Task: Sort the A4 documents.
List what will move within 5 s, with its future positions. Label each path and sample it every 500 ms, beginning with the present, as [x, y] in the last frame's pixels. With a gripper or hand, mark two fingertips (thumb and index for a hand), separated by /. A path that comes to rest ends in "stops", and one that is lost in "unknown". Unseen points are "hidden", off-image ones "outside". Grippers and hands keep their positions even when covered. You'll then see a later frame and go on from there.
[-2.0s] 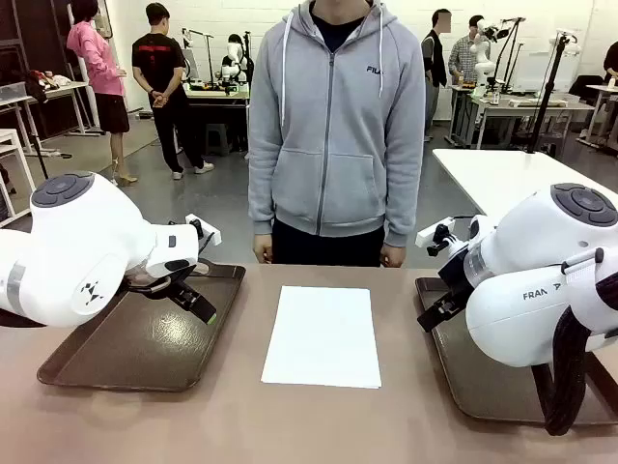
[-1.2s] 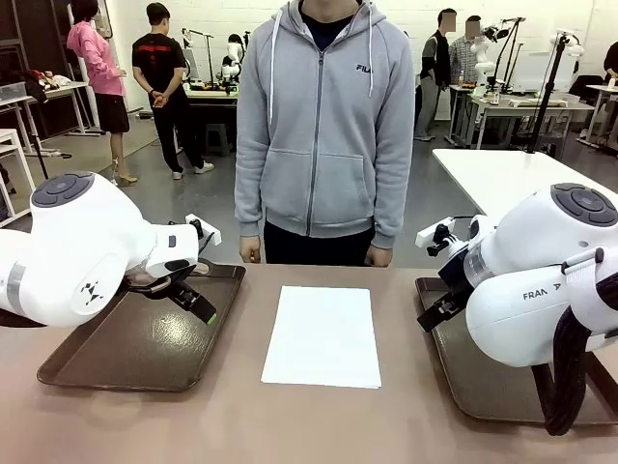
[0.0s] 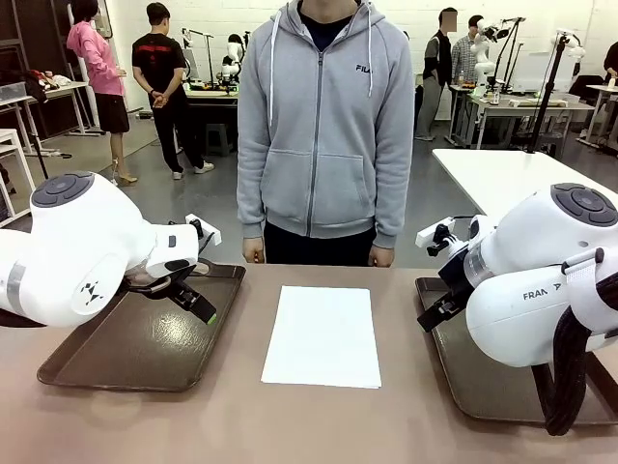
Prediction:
robot's left gripper: [210, 319]/[180, 297] [210, 318]/[180, 297] [199, 262]/[167, 247] [135, 231]/[110, 216] [120, 235]/[105, 224] [101, 225]/[83, 215] [103, 225]/[83, 214] [100, 229]/[80, 217] [95, 232]/[71, 219] stops
robot's right gripper: [455, 305]/[422, 326] [455, 304]/[422, 325] [454, 267]/[421, 284] [536, 227]/[509, 242] [571, 207]/[547, 217] [566, 214]/[542, 225] [564, 216]/[541, 228] [558, 225]/[535, 236] [560, 228]/[536, 240] [566, 228]/[541, 240] [565, 228]/[541, 240]

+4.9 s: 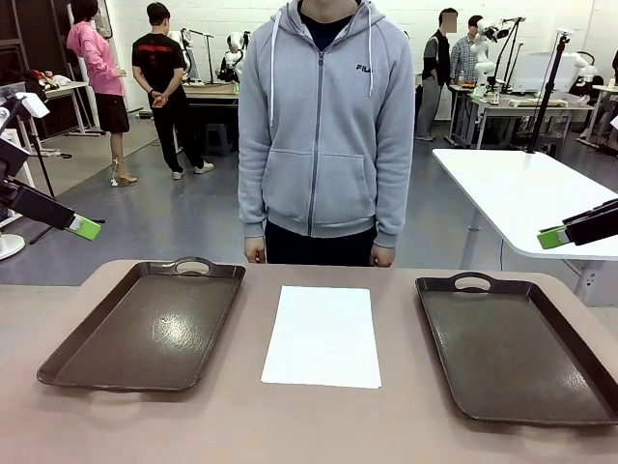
white A4 sheet: [323, 335] [323, 335] [323, 335] [322, 335] [318, 314] [320, 275] [328, 244] [333, 235] [334, 226] stops
hand on the left: [263, 261]/[258, 263] [275, 272]/[263, 275] [287, 283]/[269, 288] [294, 291]/[273, 296] [286, 269]/[273, 274] [287, 242]/[277, 249] [293, 230]/[282, 238] [293, 226]/[283, 233] [290, 222]/[280, 227] stops
hand on the right: [372, 264]/[378, 267] [364, 275]/[375, 280] [356, 285]/[373, 294] [350, 293]/[372, 304] [355, 283]/[370, 297] [362, 262]/[373, 274] [366, 239]/[381, 246] [370, 232]/[385, 239] [371, 224]/[386, 232] [395, 233]/[411, 245] [442, 251]/[461, 269]

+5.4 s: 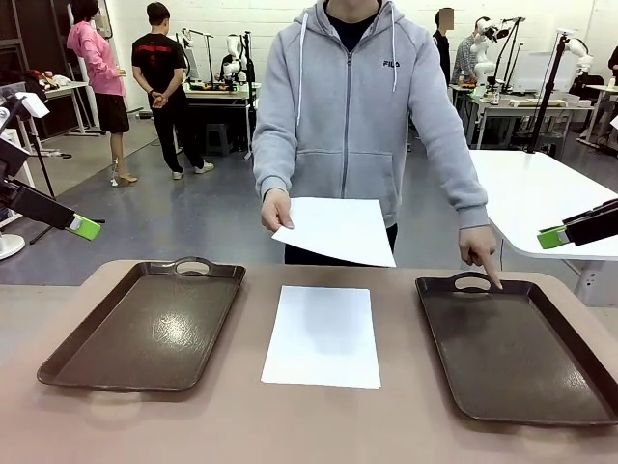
white A4 sheet: [337, 229] [330, 228] [325, 227] stops
hand on the left: [292, 228]/[281, 232] [287, 226]/[276, 229] [282, 226]/[270, 229] stops
robot's right gripper: [565, 228]/[541, 240] [565, 228]/[541, 240] [565, 228]/[541, 240] [564, 229]/[540, 241] [506, 236]/[483, 234] [433, 243]/[413, 222] [398, 247]/[384, 219] [376, 253]/[365, 222] [370, 242]/[359, 212] [362, 237]/[356, 202] [357, 242]/[353, 206]

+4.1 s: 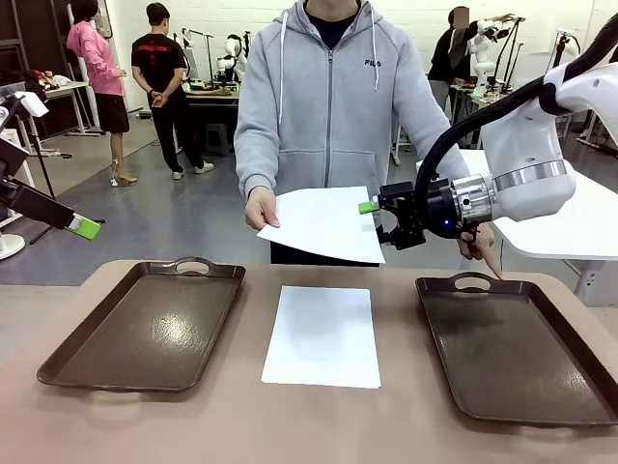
white A4 sheet: [324, 223] [324, 224] [323, 224] [321, 224] [318, 224] [318, 223] [319, 235] [336, 241] [333, 242] [332, 242] [357, 256]
hand on the left: [279, 226]/[267, 230] [278, 227]/[267, 230] [277, 227]/[266, 231] [276, 227]/[264, 230] [274, 226]/[262, 229] [273, 224]/[262, 229] [267, 230]/[261, 236] [267, 249]/[261, 251] [271, 259]/[264, 260] stops
robot's right gripper: [369, 241]/[359, 210] [362, 237]/[356, 202] [355, 242]/[351, 205] [345, 234]/[343, 210] [344, 227]/[344, 220] [344, 223]/[344, 223] [344, 223]/[344, 223] [344, 223]/[344, 223] [344, 223]/[344, 223] [344, 223]/[344, 223] [338, 217]/[338, 217]

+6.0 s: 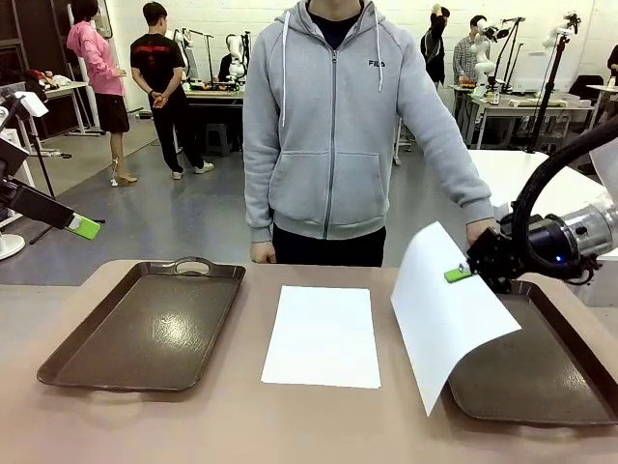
white A4 sheet: [439, 304] [463, 322] [479, 334] [489, 336] [501, 339] stops
robot's right gripper: [445, 278]/[445, 278] [472, 298]/[471, 298] [499, 314]/[499, 314] [510, 317]/[510, 317] [527, 323]/[527, 322] [526, 322]/[525, 322] [519, 324]/[519, 324] [528, 325]/[518, 321] [543, 326]/[514, 317] [555, 320]/[517, 310] [553, 320]/[515, 310]

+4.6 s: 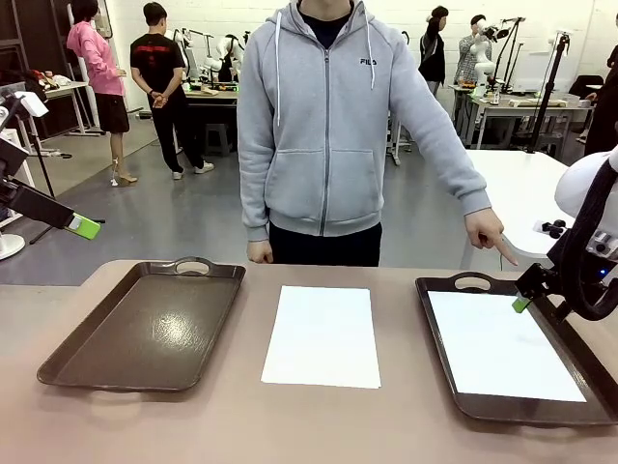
hand on the left: [271, 261]/[265, 262] [271, 261]/[264, 262] [270, 261]/[264, 262] [271, 261]/[264, 262] [271, 262]/[265, 263] [270, 262]/[263, 263] [269, 261]/[262, 262] [271, 261]/[264, 262] [274, 261]/[267, 263] [280, 245]/[269, 250] [305, 297]/[268, 304]
hand on the right: [489, 246]/[517, 265] [489, 247]/[517, 265] [489, 248]/[517, 267] [489, 249]/[518, 268] [491, 250]/[519, 270] [417, 242]/[425, 249] [384, 253]/[389, 259] [384, 257]/[388, 263] [382, 256]/[387, 262] [376, 246]/[380, 253] [357, 286]/[375, 305]
robot's right gripper: [555, 320]/[517, 310] [554, 320]/[515, 310] [554, 320]/[515, 310] [555, 316]/[516, 307] [550, 219]/[510, 223] [512, 179]/[490, 182] [509, 196]/[498, 195] [517, 205]/[507, 207] stops

